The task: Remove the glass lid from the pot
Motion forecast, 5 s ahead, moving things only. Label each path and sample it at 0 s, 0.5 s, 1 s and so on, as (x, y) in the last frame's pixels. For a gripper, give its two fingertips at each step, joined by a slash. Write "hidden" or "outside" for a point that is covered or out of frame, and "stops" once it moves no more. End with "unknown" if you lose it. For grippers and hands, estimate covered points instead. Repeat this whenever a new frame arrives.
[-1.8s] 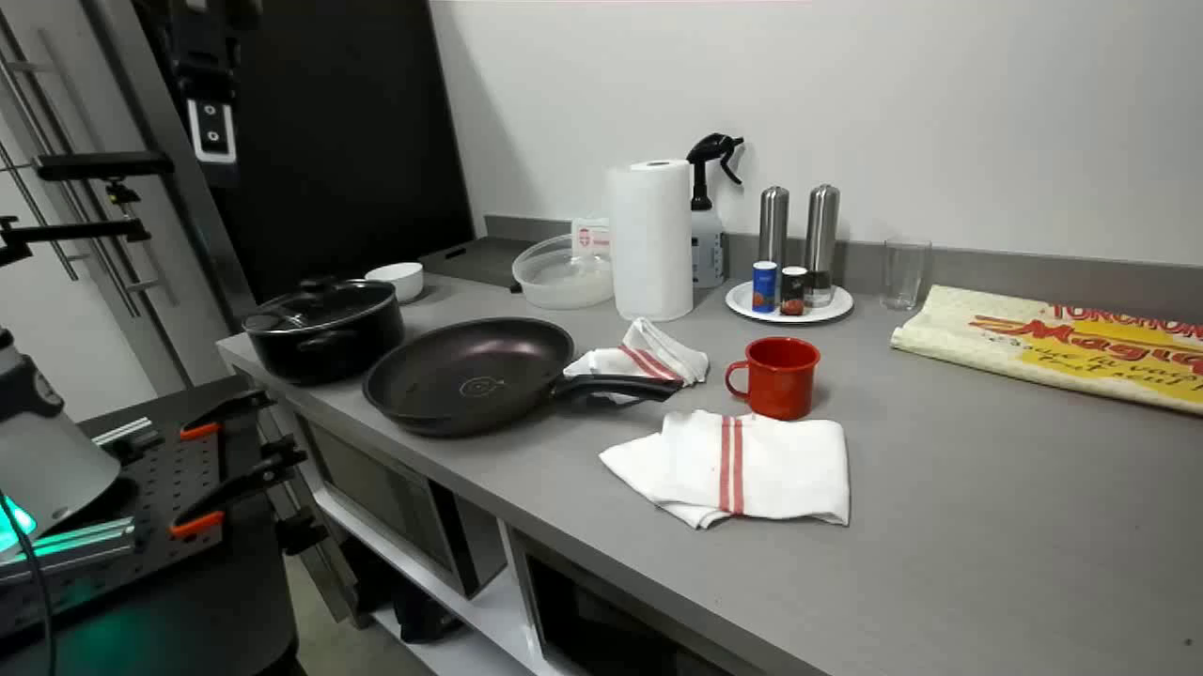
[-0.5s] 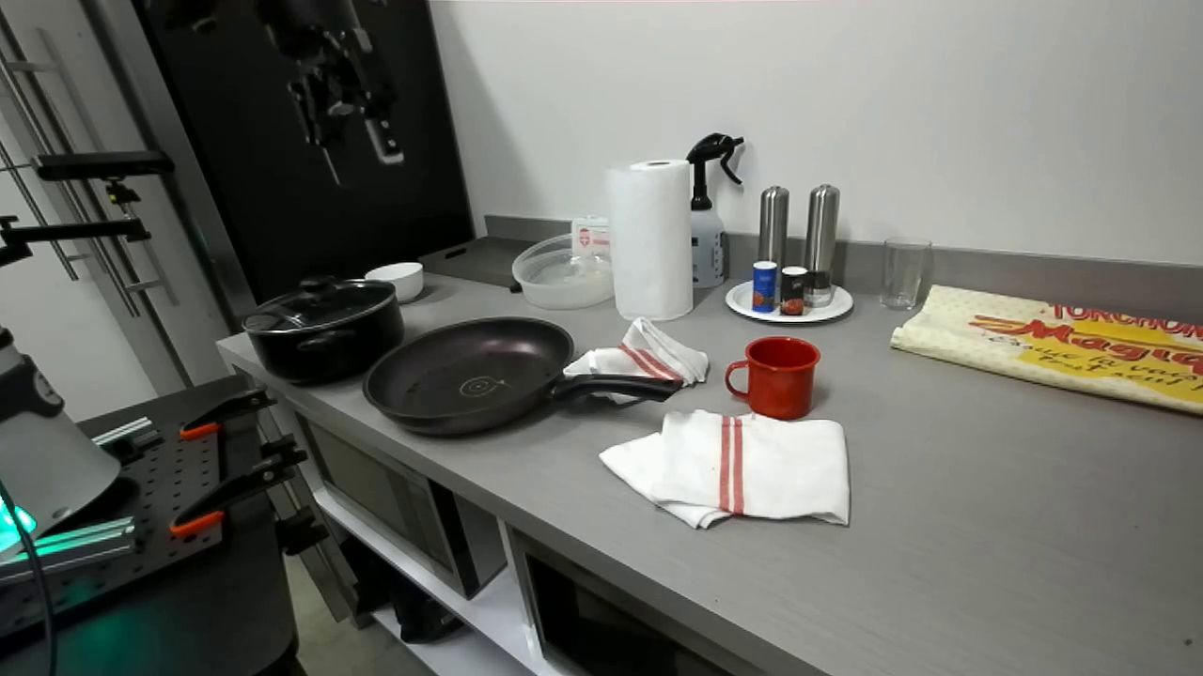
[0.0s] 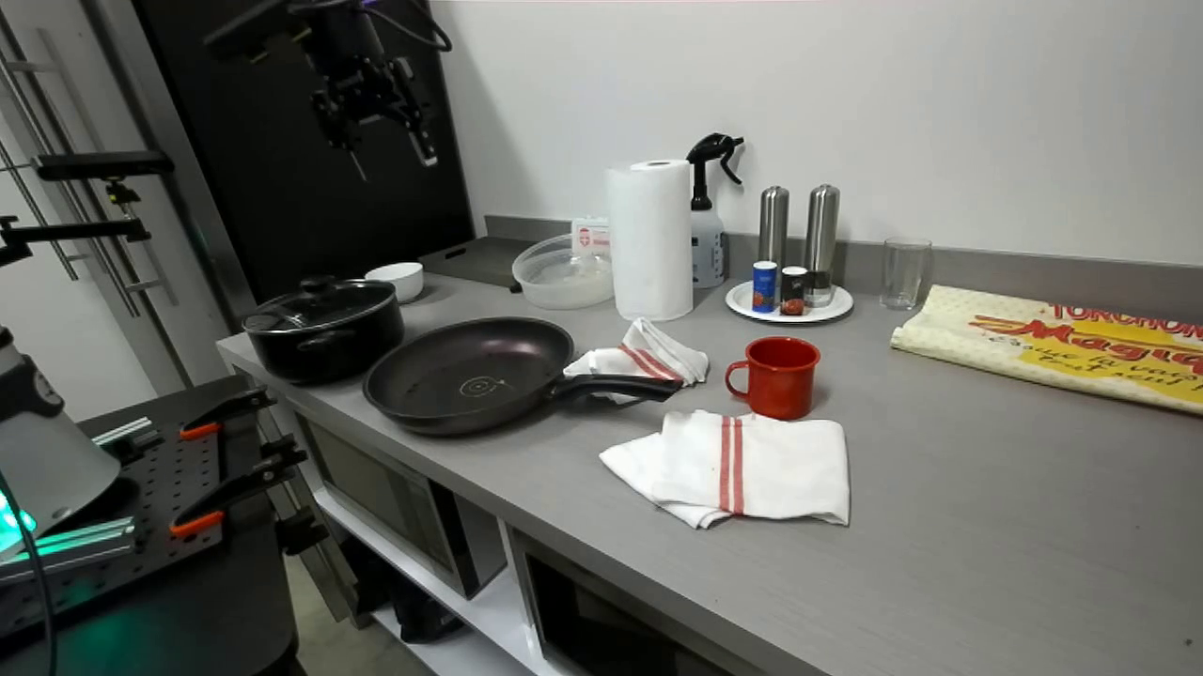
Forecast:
gripper: (433, 164)/(381, 180) (441, 170)/(386, 184) (441, 208)/(388, 221) (409, 238)/(358, 252) (389, 239)/(340, 252) (379, 250)/(330, 261) (364, 255)/(315, 264) (354, 259)/(305, 268) (349, 269)/(301, 276) (344, 276)/(296, 282) (338, 285)/(303, 289)

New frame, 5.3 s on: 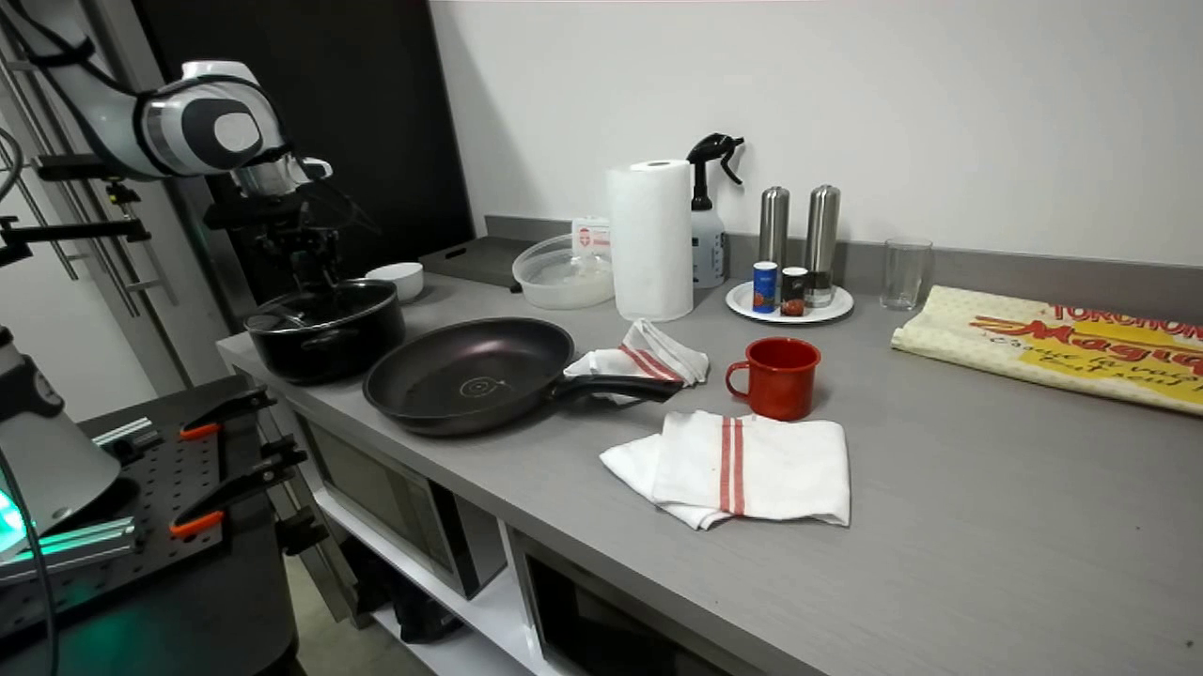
glass lid with black knob: (320, 304) (321, 297) (322, 289) (330, 284) (364, 287) (398, 289) (427, 295) (446, 315) (468, 341) (481, 368) (482, 379)
gripper: (336, 283)/(311, 286) (336, 283)/(311, 286) (335, 275)/(311, 278) (340, 256)/(315, 261) (375, 257)/(353, 259) (417, 261)/(396, 260) (443, 271)/(422, 267) (460, 291)/(439, 285) (483, 323)/(463, 317) (500, 351)/(480, 344) (503, 364)/(484, 357)

